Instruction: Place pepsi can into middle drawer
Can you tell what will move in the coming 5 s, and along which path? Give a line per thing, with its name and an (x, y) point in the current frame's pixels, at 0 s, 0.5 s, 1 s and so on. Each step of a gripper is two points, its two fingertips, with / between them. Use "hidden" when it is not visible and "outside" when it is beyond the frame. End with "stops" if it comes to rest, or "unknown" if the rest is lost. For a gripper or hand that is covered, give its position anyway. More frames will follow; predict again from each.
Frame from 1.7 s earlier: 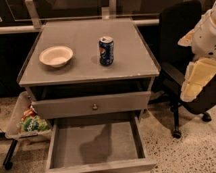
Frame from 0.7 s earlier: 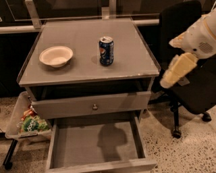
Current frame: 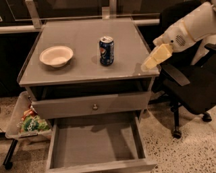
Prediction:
blue pepsi can: (106, 51) (106, 51) (106, 51) (106, 51) (106, 51) (106, 51) (106, 51) (105, 51) (105, 51) (114, 54) (125, 64)
robot gripper: (143, 69)/(154, 42) (135, 67)/(146, 41) (127, 65)/(139, 40) (115, 61)/(127, 38) (105, 59)/(117, 37) (101, 57)/(112, 36) (99, 54)/(108, 38) (98, 52)/(104, 41) (98, 51)/(104, 42) (106, 54)/(113, 43) (116, 64)/(124, 51)

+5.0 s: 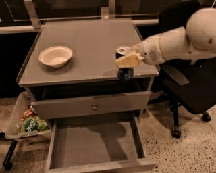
blue pepsi can: (125, 64) (128, 73) (123, 90) (115, 110) (111, 120) (107, 127) (102, 134) (100, 138) (99, 139) (100, 136) (100, 135)
robot gripper: (116, 64)/(124, 51) (119, 74)/(127, 60) (114, 90)/(124, 78) (106, 109)/(117, 98) (102, 119)/(113, 109) (99, 126)/(109, 117) (95, 133)/(105, 125) (93, 137)/(103, 129) (92, 138)/(102, 130) (93, 135)/(104, 128) (93, 134)/(105, 127)

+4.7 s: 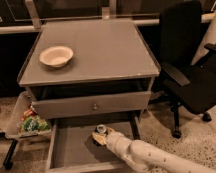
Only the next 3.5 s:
robot gripper: (93, 135)/(104, 127) (94, 134)/(106, 127) (94, 134)/(107, 126) (95, 134)/(108, 127) (94, 135)/(108, 128) (94, 135)/(108, 128) (94, 135)/(108, 128) (90, 141)/(111, 128)

